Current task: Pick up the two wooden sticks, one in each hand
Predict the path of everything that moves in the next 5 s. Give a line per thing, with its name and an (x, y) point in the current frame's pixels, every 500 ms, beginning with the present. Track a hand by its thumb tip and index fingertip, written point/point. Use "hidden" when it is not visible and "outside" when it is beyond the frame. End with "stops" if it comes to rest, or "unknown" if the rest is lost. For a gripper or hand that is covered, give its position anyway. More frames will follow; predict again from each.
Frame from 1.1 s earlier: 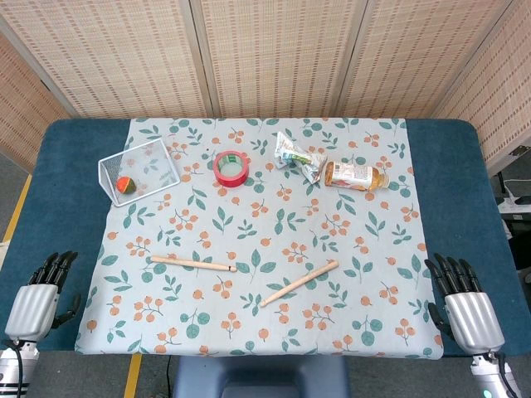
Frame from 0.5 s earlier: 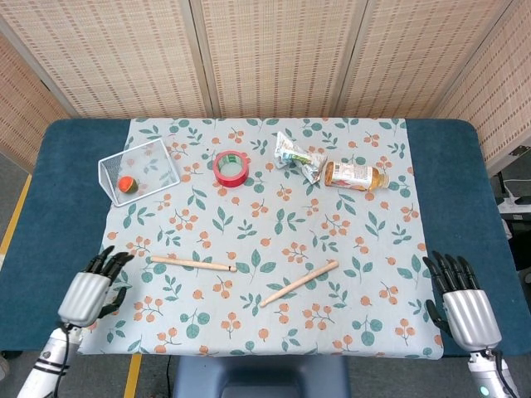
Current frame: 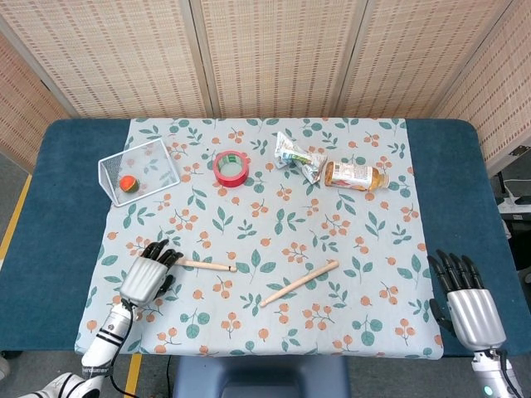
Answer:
wooden stick with dark mark: (193, 264) (193, 264) (195, 264) (196, 262) (191, 258) (178, 254) (170, 253) (170, 253) (169, 252) (168, 251) (165, 244)
left robot hand: (172, 276)/(183, 255) (171, 269)/(177, 253) (172, 269)/(178, 254) (172, 268)/(177, 253) (167, 265)/(170, 252) (152, 263)/(155, 251) (144, 263)/(147, 250) (144, 263)/(147, 250) (144, 262)/(146, 250) (142, 261)/(145, 249) (141, 256)/(143, 244)
right robot hand: (431, 299)/(429, 256) (431, 300)/(428, 257) (431, 301)/(427, 258) (430, 301)/(426, 258) (407, 298)/(399, 258) (347, 290)/(335, 263) (306, 284)/(298, 271) (310, 285)/(302, 272) (310, 286)/(303, 273) (308, 288)/(301, 274) (301, 283)/(294, 269)

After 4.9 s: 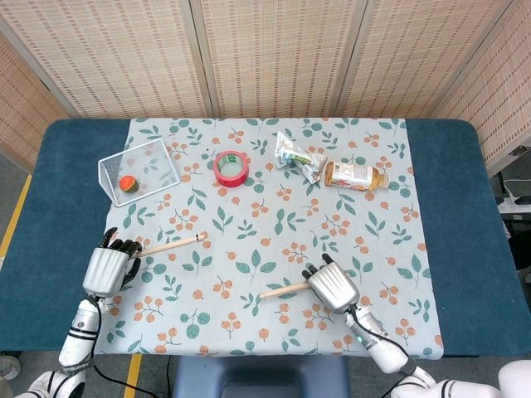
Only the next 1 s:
wooden stick with dark mark: (163, 247) (172, 231) (203, 241)
plain wooden stick: (303, 286) (254, 262) (228, 245)
left robot hand: (139, 259)/(140, 246) (150, 245)/(152, 234) (178, 255)/(181, 242)
right robot hand: (310, 287)/(303, 273) (265, 267)/(261, 252) (242, 252)/(238, 236)

